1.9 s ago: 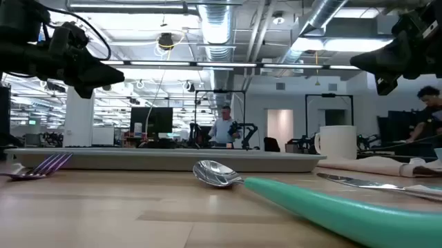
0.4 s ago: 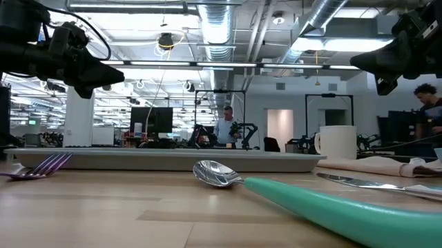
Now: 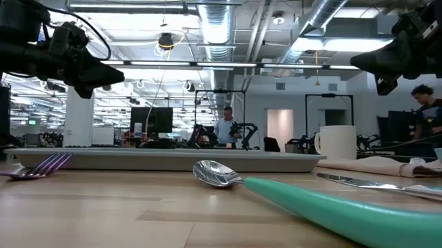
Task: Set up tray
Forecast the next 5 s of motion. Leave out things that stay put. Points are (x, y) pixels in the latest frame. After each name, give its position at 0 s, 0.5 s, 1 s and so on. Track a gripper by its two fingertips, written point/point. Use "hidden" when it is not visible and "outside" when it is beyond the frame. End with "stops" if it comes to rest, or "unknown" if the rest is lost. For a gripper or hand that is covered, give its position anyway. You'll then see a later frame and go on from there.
robot's left gripper: (123, 78)/(122, 76) (123, 78)/(122, 76) (123, 78)/(122, 76) (123, 78)/(122, 76) (123, 78)/(122, 76) (124, 72)/(123, 70) (117, 18)/(116, 16) (116, 13)/(115, 10) (116, 14)/(115, 10) (114, 13)/(113, 10) (110, 6)/(109, 2)
robot's right gripper: (351, 63)/(351, 63) (351, 63)/(351, 63) (351, 63)/(351, 63) (351, 63)/(351, 63) (351, 63)/(351, 63) (351, 63)/(351, 63) (351, 63)/(351, 63) (345, 50)/(345, 50) (342, 61)/(342, 61) (338, 45)/(340, 47) (325, 93)/(331, 93)

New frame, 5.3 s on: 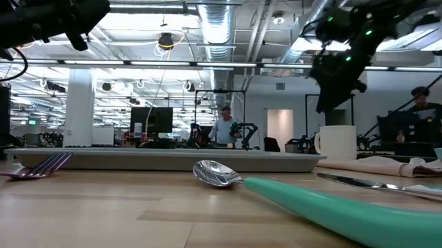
white mug: (337, 143) (337, 143) (337, 141) (318, 128) (273, 118) (254, 131) (255, 137) stops
robot's left gripper: (110, 6)/(109, 2) (111, 7)/(110, 4) (112, 9)/(111, 5) (112, 9)/(111, 5) (111, 9)/(111, 5) (111, 8)/(111, 4) (111, 8)/(111, 4) (111, 9)/(111, 5) (111, 9)/(111, 5) (112, 10)/(111, 6) (114, 14)/(113, 10)
robot's right gripper: (317, 113)/(323, 113) (321, 126)/(329, 125) (328, 140)/(332, 139) (301, 115)/(301, 115) (260, 116)/(260, 116) (246, 124)/(246, 124) (248, 135)/(248, 135) (245, 135)/(247, 135) (242, 113)/(246, 114) (266, 69)/(268, 72) (345, 56)/(343, 60)

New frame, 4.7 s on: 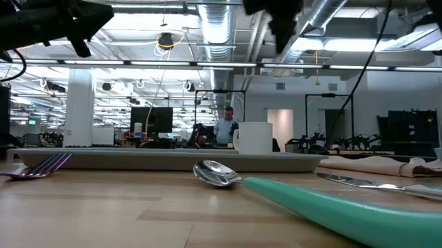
teal plate: (441, 156) (441, 156) (441, 156) (436, 149) (436, 153) (437, 158) (437, 158) (438, 158) (436, 160) (413, 115) (385, 59)
green-handled spoon: (328, 205) (328, 205) (328, 205) (328, 205) (328, 205) (328, 205) (328, 205) (328, 205) (328, 205) (322, 210) (314, 215)
silver table knife: (388, 187) (388, 187) (388, 187) (388, 187) (388, 187) (388, 187) (388, 187) (388, 187) (388, 187) (379, 193) (368, 200)
robot's right gripper: (283, 48)/(283, 52) (410, 79)/(408, 82) outside outside outside outside outside outside outside outside (412, 116)/(412, 116)

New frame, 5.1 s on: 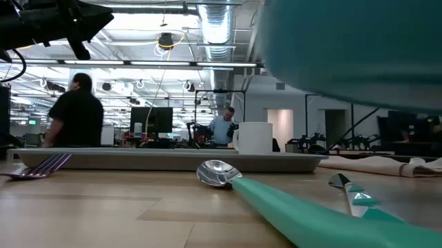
teal plate: (380, 48) (288, 78) (197, 107) (165, 137) (168, 147) (163, 149) (160, 149) stops
robot's left gripper: (113, 14)/(112, 10) (112, 12)/(111, 7) (112, 12)/(111, 8) (112, 12)/(111, 8) (112, 12)/(111, 8) (111, 2)/outside (118, 7)/(117, 4) (122, 29)/(122, 27) (115, 50)/(112, 44) (60, 47)/(50, 31) outside
robot's right gripper: (376, 99)/(376, 100) (273, 73)/(273, 73) (237, 107)/(237, 107) (225, 140)/(225, 140) (226, 146)/(230, 147) (221, 120)/(226, 123) (251, 46)/(254, 49) (294, 39)/(295, 41) (298, 47)/(298, 51) (296, 51)/(297, 54) (294, 64)/(294, 67)

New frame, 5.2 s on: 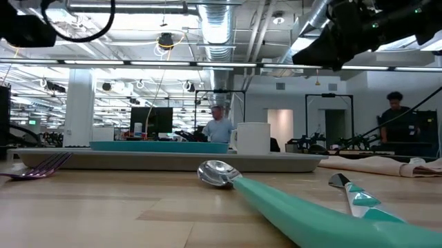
pink bowl: hidden hidden hidden hidden hidden hidden hidden (36, 84) (133, 93) (163, 106) (165, 118)
robot's left gripper: outside outside outside outside outside outside outside (81, 83)/(81, 83) (160, 98)/(160, 98) (168, 114)/(168, 114) (150, 132)/(150, 132)

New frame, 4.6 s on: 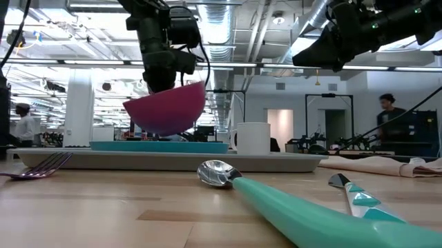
white mug: (252, 140) (252, 140) (252, 140) (252, 140) (252, 140) (252, 140) (252, 140) (252, 140) (256, 140) (261, 140) (263, 141)
teal plate: (160, 149) (160, 149) (160, 149) (160, 149) (160, 149) (160, 149) (160, 149) (160, 149) (166, 149) (175, 149) (186, 150)
pink bowl: (166, 110) (165, 120) (164, 129) (164, 129) (164, 129) (164, 129) (164, 129) (164, 129) (170, 129) (177, 130) (187, 130)
gray tray: (168, 160) (168, 160) (168, 160) (168, 160) (168, 160) (168, 160) (168, 160) (168, 160) (176, 160) (189, 161) (193, 161)
robot's left gripper: (168, 114)/(168, 114) (152, 133)/(152, 133) (153, 136)/(154, 136) (146, 117)/(147, 116) (96, 88)/(96, 89) (97, 125)/(100, 123) (95, 140)/(98, 139) (87, 148)/(90, 148) (92, 157)/(92, 157) (112, 158)/(112, 158) (121, 154)/(121, 154)

